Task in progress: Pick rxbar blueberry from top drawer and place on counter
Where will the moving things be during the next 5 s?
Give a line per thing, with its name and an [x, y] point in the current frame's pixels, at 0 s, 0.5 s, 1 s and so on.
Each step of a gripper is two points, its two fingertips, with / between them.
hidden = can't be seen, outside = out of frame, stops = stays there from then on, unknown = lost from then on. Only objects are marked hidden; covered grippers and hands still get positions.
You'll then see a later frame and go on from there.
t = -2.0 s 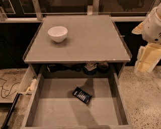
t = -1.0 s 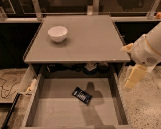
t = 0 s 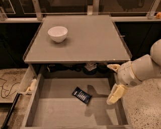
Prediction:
robot gripper with yellow fingers: [107, 66]/[109, 103] [104, 72]/[103, 107] [100, 78]/[96, 110] [97, 82]/[91, 112] [94, 85]/[86, 112] [91, 86]/[82, 111] [89, 87]/[80, 108] [88, 88]/[81, 104] [87, 88]/[81, 101] [87, 88]/[83, 97] [86, 89]/[83, 98]

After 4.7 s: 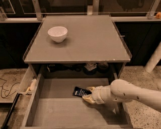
dark blue rxbar blueberry bar: [83, 93] [83, 94] [85, 91] [88, 85] [91, 79] [100, 61] [101, 51] [98, 44] [96, 37] [92, 38] [89, 41]
robot gripper with yellow fingers: [87, 88]/[83, 97] [86, 90]/[83, 98] [88, 86]/[85, 94] [91, 79]/[89, 88] [95, 73]/[93, 81] [104, 54]/[101, 64] [105, 43]/[102, 54] [102, 37]/[99, 47] [100, 31]/[96, 39] [96, 33]/[92, 40] [94, 36]/[90, 42]

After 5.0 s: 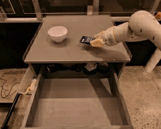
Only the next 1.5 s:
dark blue rxbar blueberry bar: [89, 41] [89, 41] [89, 44] [89, 48]
robot gripper with yellow fingers: [94, 36]/[90, 42] [94, 36]/[89, 43] [93, 37]/[89, 44] [93, 38]/[87, 47]

